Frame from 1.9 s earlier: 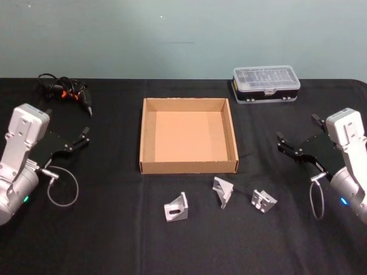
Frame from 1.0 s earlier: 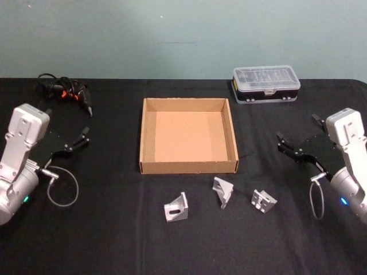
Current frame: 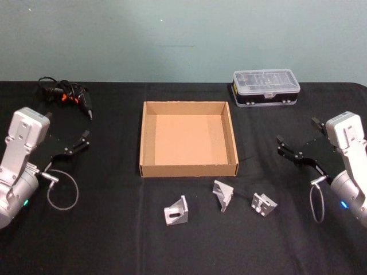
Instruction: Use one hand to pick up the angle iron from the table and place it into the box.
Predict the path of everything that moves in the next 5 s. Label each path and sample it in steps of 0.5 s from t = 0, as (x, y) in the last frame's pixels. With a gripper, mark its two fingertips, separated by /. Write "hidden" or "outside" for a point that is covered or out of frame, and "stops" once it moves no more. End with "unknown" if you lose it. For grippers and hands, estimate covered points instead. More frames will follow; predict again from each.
silver angle bracket: (264, 202) (264, 202) (264, 202) (264, 202) (264, 202) (264, 202) (263, 202) (262, 203) (262, 203) (260, 183) (248, 146)
robot's right gripper: (280, 136)/(313, 119) (276, 134)/(310, 117) (266, 165)/(299, 146) (251, 201)/(281, 182) (245, 208)/(274, 189) (244, 209)/(273, 190) (245, 208)/(272, 191) (251, 204)/(266, 194) (259, 201)/(262, 199) (258, 189)/(261, 187) (244, 138)/(247, 136)

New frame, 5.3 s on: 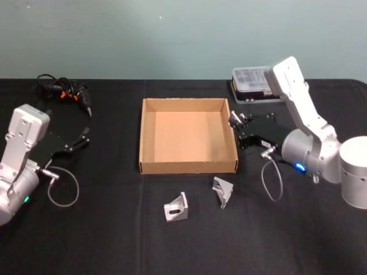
silver angle bracket: (237, 121) (220, 115) (211, 116) (207, 121) stops
robot's right gripper: (231, 121)/(234, 119) (213, 112)/(215, 110) (205, 114)/(207, 112) (203, 113)/(205, 111) (198, 115)/(208, 109) (192, 119)/(214, 106) (196, 120)/(222, 105) (202, 133)/(229, 116) (212, 162)/(240, 144) (212, 187)/(240, 166) (214, 196)/(242, 176)

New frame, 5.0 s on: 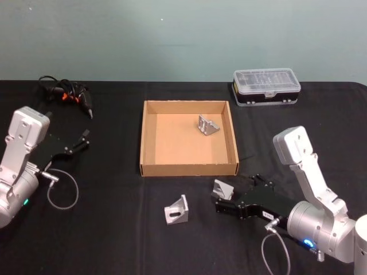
silver angle bracket: (223, 191) (223, 191) (223, 191) (223, 191) (223, 191) (223, 192) (222, 194) (222, 196) (222, 196) (221, 180) (210, 153)
robot's right gripper: (214, 196)/(242, 176) (212, 203)/(240, 184) (213, 204)/(241, 186) (213, 203)/(240, 185) (213, 200)/(241, 183) (214, 199)/(240, 182) (219, 196)/(234, 186) (224, 193)/(231, 189) (226, 192)/(230, 190) (225, 178)/(229, 176) (214, 150)/(217, 147)

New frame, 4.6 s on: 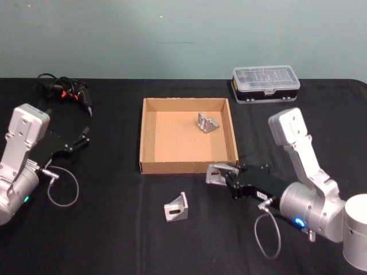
silver angle bracket: (220, 174) (208, 147) (201, 142) (194, 137) (184, 139) (174, 141) (170, 140) stops
robot's right gripper: (224, 173)/(228, 170) (211, 144)/(215, 141) (197, 129)/(200, 127) (193, 131)/(196, 129) (187, 133)/(200, 125) (182, 137)/(206, 122) (182, 137)/(207, 121) (181, 133)/(207, 116) (183, 142)/(210, 125) (182, 167)/(208, 148) (176, 189)/(201, 165)

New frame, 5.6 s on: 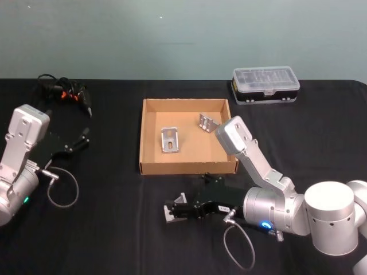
silver angle bracket: (177, 209) (177, 209) (177, 209) (177, 209) (177, 210) (178, 211) (178, 207) (186, 169) (196, 144) (196, 139) (194, 134)
robot's right gripper: (169, 205)/(192, 180) (169, 209)/(192, 185) (168, 211)/(191, 186) (170, 209)/(189, 188) (175, 202)/(185, 192) (180, 199)/(183, 196) (180, 195)/(182, 192) (190, 156)/(192, 153) (199, 129)/(202, 127) (199, 125)/(202, 123) (196, 123)/(199, 121)

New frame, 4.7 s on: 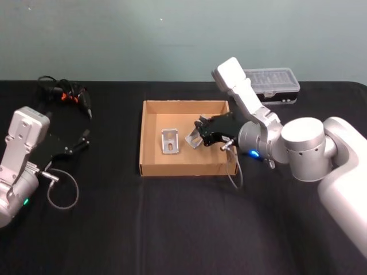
robot's right gripper: (198, 123)/(201, 121) (196, 122)/(199, 120) (197, 122)/(199, 120) (192, 124)/(201, 117) (186, 128)/(207, 113) (191, 118)/(218, 99) (211, 121)/(244, 103) (219, 130)/(254, 114) stops

